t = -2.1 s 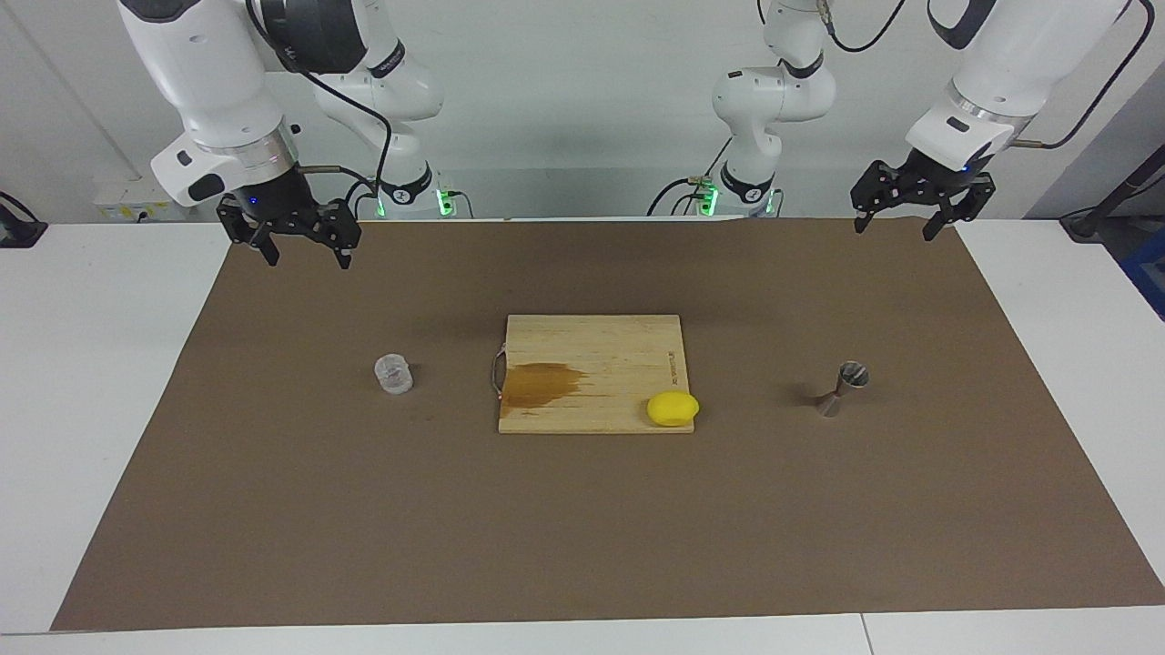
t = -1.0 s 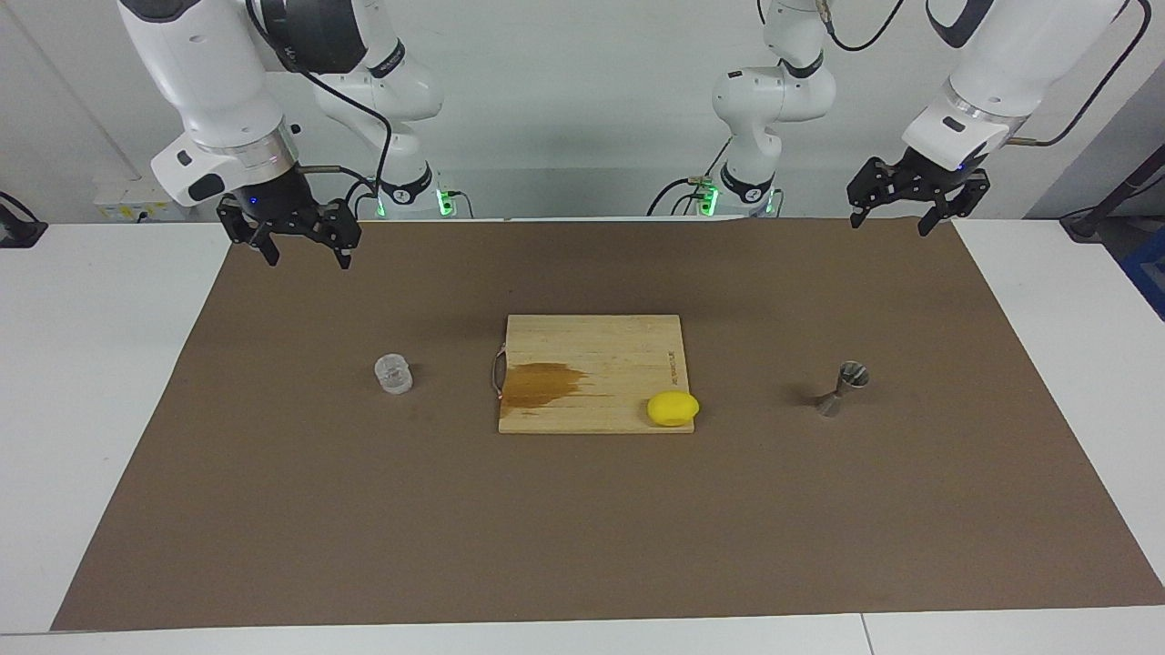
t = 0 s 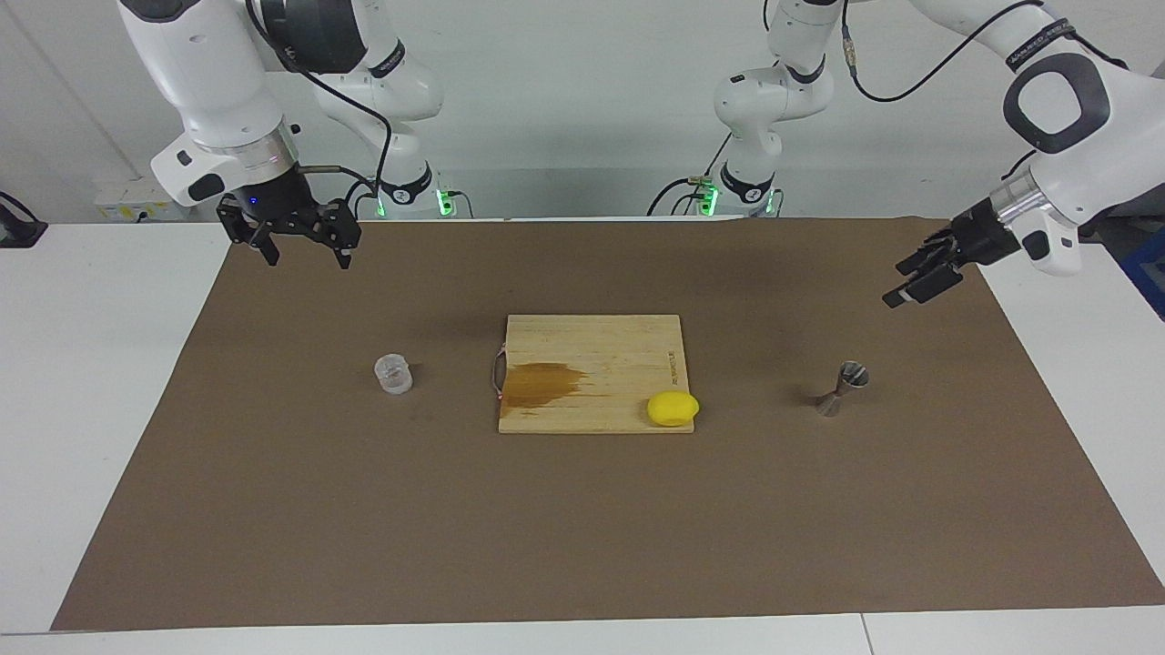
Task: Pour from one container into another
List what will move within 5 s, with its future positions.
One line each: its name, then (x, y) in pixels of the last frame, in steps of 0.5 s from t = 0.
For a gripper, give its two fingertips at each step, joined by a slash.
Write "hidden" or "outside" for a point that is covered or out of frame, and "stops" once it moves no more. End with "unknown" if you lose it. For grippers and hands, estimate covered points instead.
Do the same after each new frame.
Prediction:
metal jigger: (841, 388) (841, 388) (841, 388) (841, 388) (841, 388) (841, 388) (841, 388) (835, 386) (814, 382) (699, 369) (604, 365)
robot's left gripper: (890, 298)/(903, 270) (891, 361)/(859, 317) (909, 381)/(868, 338) (890, 387)/(852, 346) (876, 392)/(839, 352) (871, 396)/(836, 360) (866, 393)/(842, 368) (862, 391)/(841, 369) (832, 379)/(812, 354) (707, 366)/(693, 339) (604, 362)/(589, 338)

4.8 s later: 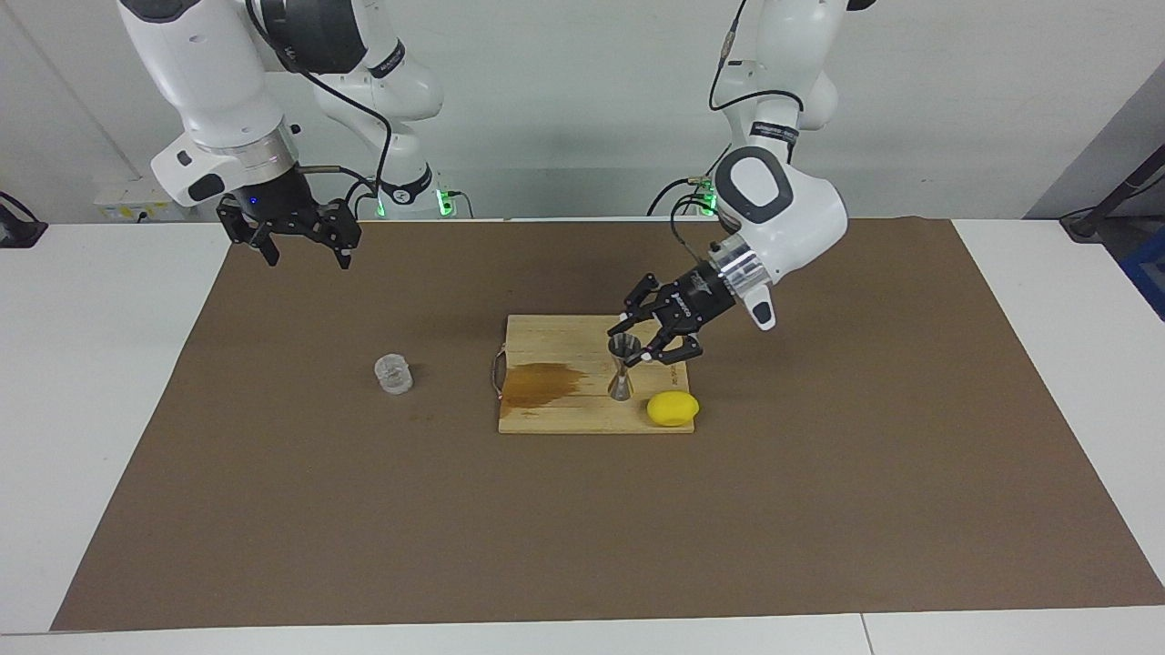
metal jigger: (621, 368) (568, 360) (557, 358) stops
robot's left gripper: (632, 364)/(617, 338) (564, 359)/(550, 336) (546, 353)/(534, 331) (547, 357)/(534, 335) (559, 366)/(538, 329) (576, 371)/(551, 329) (595, 330)/(576, 286) (726, 357)/(704, 322) (868, 372)/(849, 346) (890, 346)/(905, 321) (872, 289)/(921, 281)
robot's right gripper: (278, 260)/(344, 263) (278, 260)/(344, 263) (278, 260)/(344, 263) (279, 258)/(343, 267) (289, 278)/(330, 307) (317, 316)/(329, 360) (353, 339)/(356, 385) (370, 349)/(372, 392) (377, 360)/(379, 402) (385, 355)/(389, 396) (393, 353)/(399, 392)

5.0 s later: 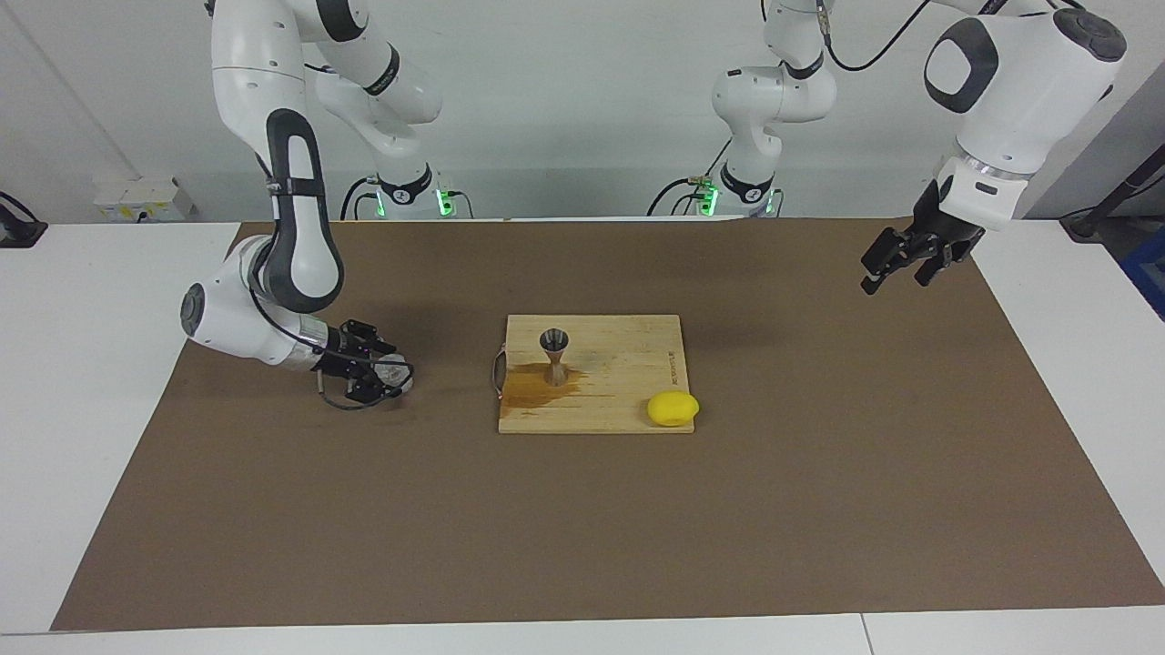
small clear cup: (393, 373) (392, 366) (396, 367) (421, 370) (477, 365) (520, 352) (523, 347) (516, 344) (514, 341) (518, 334) (522, 331)
robot's left gripper: (873, 291)/(921, 282) (861, 245)/(919, 244) (868, 231)/(927, 231) (871, 232)/(930, 231) (858, 232)/(918, 232) (867, 228)/(927, 228) stops
robot's right gripper: (393, 353)/(398, 393) (398, 363)/(401, 384) (400, 364)/(400, 387) (450, 372)/(447, 396) (482, 366)/(478, 391) (519, 352)/(520, 375) (518, 346)/(523, 368) (514, 342)/(523, 364) (510, 341)/(523, 361) (513, 339)/(528, 358) (514, 338)/(531, 356)

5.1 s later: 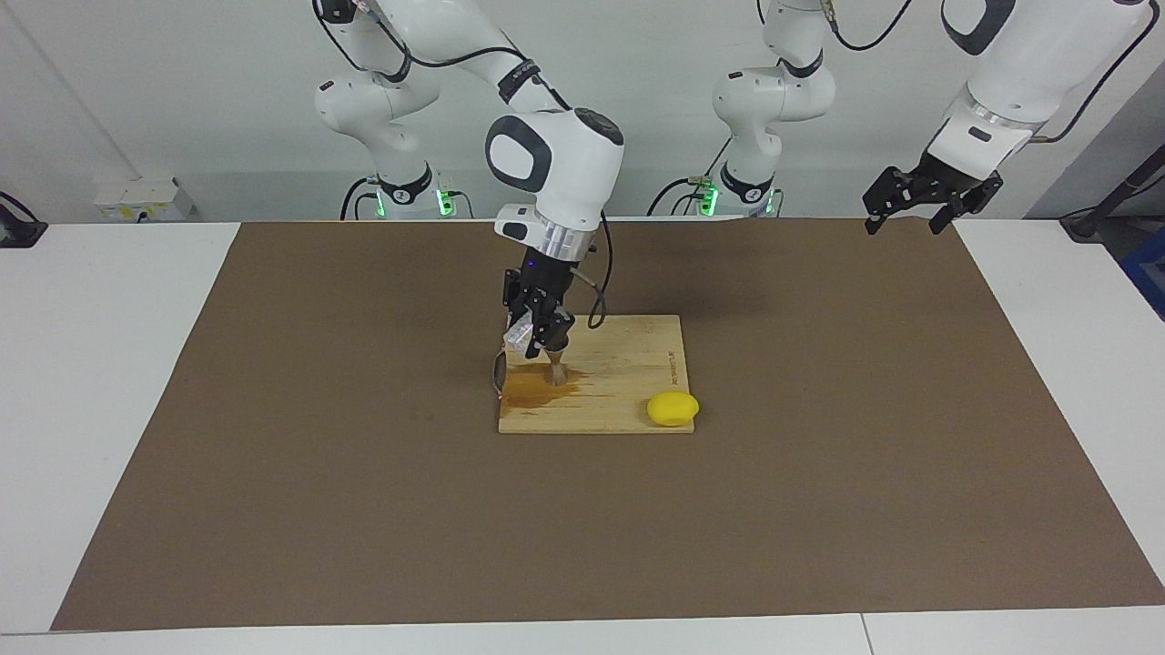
small clear cup: (522, 331) (530, 326) (527, 329) (523, 331) (518, 335) (508, 345) (454, 367) (412, 376) (384, 380) stops
robot's right gripper: (514, 338)/(531, 356) (520, 334)/(538, 352) (519, 334)/(536, 352) (519, 333)/(533, 353) (519, 334)/(530, 355) (500, 351)/(506, 374) (449, 369)/(447, 395) (402, 375)/(398, 400) (391, 379)/(388, 403) (391, 372)/(388, 397) (374, 351)/(367, 395)

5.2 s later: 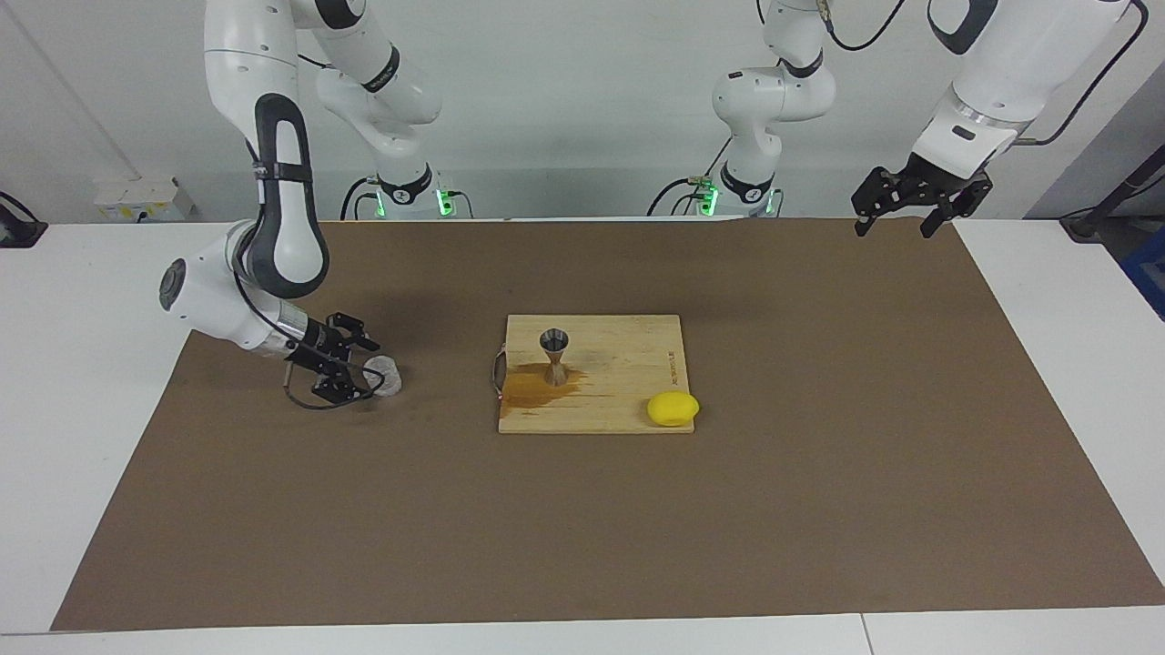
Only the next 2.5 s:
robot's right gripper: (352, 349)/(350, 391) (318, 348)/(348, 370) (324, 322)/(378, 326) (292, 270)/(358, 273) (275, 248)/(344, 252) (280, 244)/(348, 248)

